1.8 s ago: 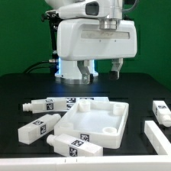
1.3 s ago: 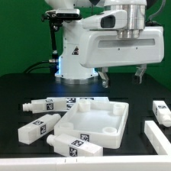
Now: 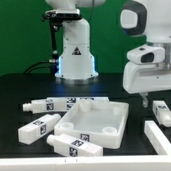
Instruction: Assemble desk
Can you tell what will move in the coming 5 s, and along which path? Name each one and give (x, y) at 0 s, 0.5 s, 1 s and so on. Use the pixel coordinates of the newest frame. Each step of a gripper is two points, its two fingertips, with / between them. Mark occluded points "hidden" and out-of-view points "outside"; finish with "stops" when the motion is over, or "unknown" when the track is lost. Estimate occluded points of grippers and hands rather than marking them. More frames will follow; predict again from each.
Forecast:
white desk top: (93, 123) (93, 123) (93, 123) (91, 123) (88, 124) stops
white desk leg: (163, 112) (163, 112) (151, 107) (146, 106) (142, 106) stops
gripper: (151, 107)/outside (153, 114)/outside (149, 109)/(158, 107) (141, 106)/(150, 105) (133, 104)/(148, 101) (118, 88)/(140, 83) (105, 96)/(128, 88) (104, 99)/(127, 89) (93, 120)/(115, 108) (90, 129)/(110, 116) (85, 138)/(106, 125)

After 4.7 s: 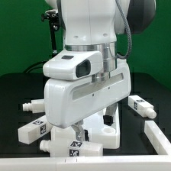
white desk top: (87, 124) (87, 124) (87, 124) (89, 122) (92, 118) stops
white desk leg: (73, 149) (73, 149) (73, 149) (74, 148) (77, 144) (71, 129) (65, 116) (41, 108) (20, 102) (14, 105) (9, 109)
gripper: (84, 138)/(106, 125) (79, 142)/(102, 129) (64, 153)/(89, 140) (64, 159)/(89, 146) (71, 154)/(81, 149) (54, 124)/(66, 120) (54, 119)/(66, 116) (23, 102)/(35, 101) (10, 102)/(22, 102) (1, 102)/(12, 102) outside/(9, 111)

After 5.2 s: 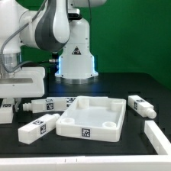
white desk top: (92, 118) (92, 118) (92, 118) (92, 118) (92, 118) (92, 118) (90, 118) (88, 117) (90, 117) (94, 120) (94, 127)
gripper: (0, 112)/(11, 112) (3, 103)/(28, 102) (38, 104)/(63, 104) (48, 106)/(73, 107) (53, 115)/(76, 117) (59, 116)/(70, 116) (64, 116)/(66, 116) (63, 111)/(65, 111) (64, 108)/(65, 108) (69, 108)/(70, 109) (72, 109)/(73, 110)

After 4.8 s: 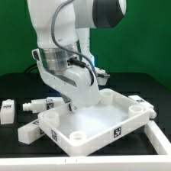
white desk top: (94, 122) (95, 133) (95, 134) (106, 139) (107, 141) stops
gripper: (71, 109)/(72, 109) (80, 115)/(80, 116) (81, 116)/(81, 117) (95, 121)/(96, 123) (96, 125)/(97, 127) (95, 118)/(98, 133) (106, 98)/(117, 112) (116, 93)/(135, 103) (121, 87)/(146, 92) (136, 93)/(160, 92) (134, 100)/(156, 98)

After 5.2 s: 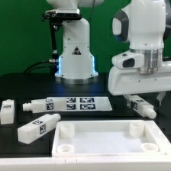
white desk leg: (141, 107) (140, 106) (134, 105) (132, 103) (132, 103) (127, 106) (123, 107) (122, 108) stops
gripper: (134, 108)/(156, 106) (136, 110)/(151, 109) (134, 107)/(140, 104) (136, 107)/(138, 103) (140, 105)/(138, 102) (138, 107)/(130, 104) (133, 106)/(124, 103) (132, 108)/(116, 104) (132, 101)/(113, 92) (132, 100)/(116, 90) (120, 101)/(121, 92)

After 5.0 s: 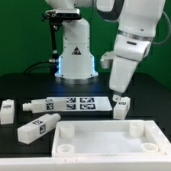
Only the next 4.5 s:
white desk leg: (122, 108) (122, 108) (122, 108) (122, 108) (122, 108) (122, 108) (122, 108) (122, 108) (122, 107) (121, 100)
gripper: (120, 101)/(121, 92) (113, 96)/(125, 90) (107, 98)/(130, 99) (110, 99)/(135, 101) (106, 102)/(131, 104) (110, 103)/(135, 105) (112, 104)/(136, 106) (107, 110)/(130, 114) (109, 109)/(128, 113) (114, 104)/(124, 106)

